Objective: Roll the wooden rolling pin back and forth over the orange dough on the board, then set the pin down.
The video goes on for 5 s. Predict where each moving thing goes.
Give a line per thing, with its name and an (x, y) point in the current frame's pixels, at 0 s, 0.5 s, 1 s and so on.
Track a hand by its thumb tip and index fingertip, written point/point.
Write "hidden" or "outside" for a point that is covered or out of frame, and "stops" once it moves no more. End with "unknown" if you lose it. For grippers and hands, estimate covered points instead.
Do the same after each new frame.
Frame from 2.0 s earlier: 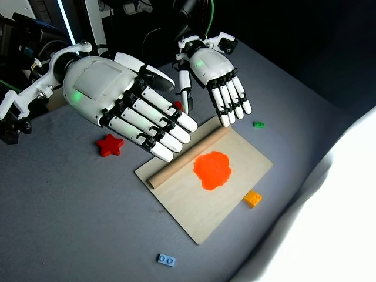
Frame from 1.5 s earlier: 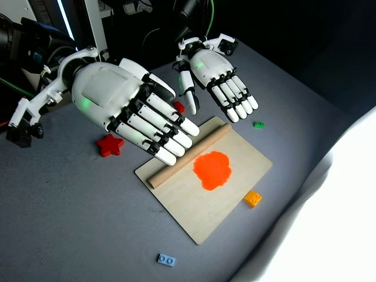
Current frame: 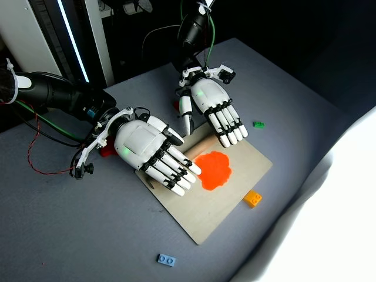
wooden rolling pin: (189, 156) (190, 156) (191, 157) (192, 159) (194, 162) (197, 165) (199, 169) (201, 174) (203, 177) (207, 182) (210, 187)
left robot hand: (183, 143)/(200, 173) (183, 145)/(200, 174) (183, 147)/(200, 176) (183, 152)/(201, 180) (187, 156)/(204, 185) (190, 160)/(208, 190) (193, 164)/(211, 194) (195, 170)/(213, 201) (198, 173)/(217, 205) (201, 178)/(220, 211) (203, 182)/(222, 215)
right robot hand: (189, 135)/(227, 147) (191, 138)/(229, 151) (194, 142)/(231, 154) (197, 145)/(233, 157) (201, 148)/(237, 161) (204, 152)/(241, 164) (207, 155)/(245, 167) (208, 159)/(245, 171) (210, 163)/(248, 176) (213, 168)/(251, 183) (217, 172)/(255, 188)

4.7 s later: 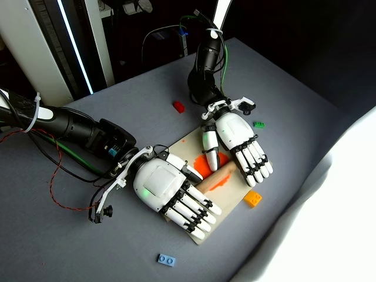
wooden rolling pin: (208, 184) (211, 188) (215, 191) (217, 193) (216, 194) (216, 194) (214, 193) (210, 192) (207, 189) (205, 186) (202, 181)
left robot hand: (202, 180)/(221, 213) (204, 183)/(223, 217) (206, 186)/(225, 221) (207, 187)/(226, 223) (207, 187)/(225, 222) (207, 187)/(224, 222) (206, 185)/(222, 220) (203, 182)/(218, 216) (200, 179)/(215, 212) (197, 177)/(211, 210) (193, 173)/(206, 206)
right robot hand: (214, 170)/(253, 186) (219, 174)/(257, 189) (223, 177)/(261, 193) (225, 179)/(263, 194) (225, 179)/(261, 194) (224, 179)/(259, 194) (222, 177)/(257, 193) (218, 173)/(253, 190) (215, 168)/(249, 186) (212, 163)/(245, 181) (210, 158)/(243, 176)

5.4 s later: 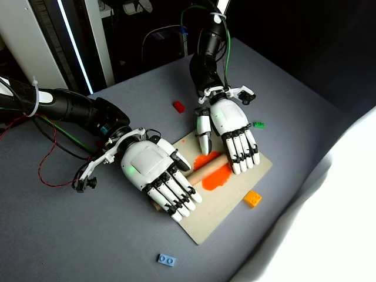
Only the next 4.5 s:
wooden rolling pin: (197, 176) (194, 172) (191, 167) (188, 164) (186, 162) (185, 160) (184, 159) stops
left robot hand: (190, 169)/(201, 201) (187, 164)/(198, 196) (184, 160)/(195, 191) (181, 157)/(193, 187) (179, 157)/(191, 186) (179, 156)/(190, 185) (179, 154)/(191, 182) (179, 152)/(192, 180) (184, 149)/(198, 178) (193, 146)/(211, 175)
right robot hand: (206, 155)/(237, 174) (204, 150)/(235, 169) (203, 146)/(233, 165) (201, 142)/(230, 161) (198, 140)/(226, 158) (197, 137)/(225, 156) (198, 136)/(226, 155) (199, 135)/(228, 154) (206, 137)/(237, 157) (212, 136)/(245, 158)

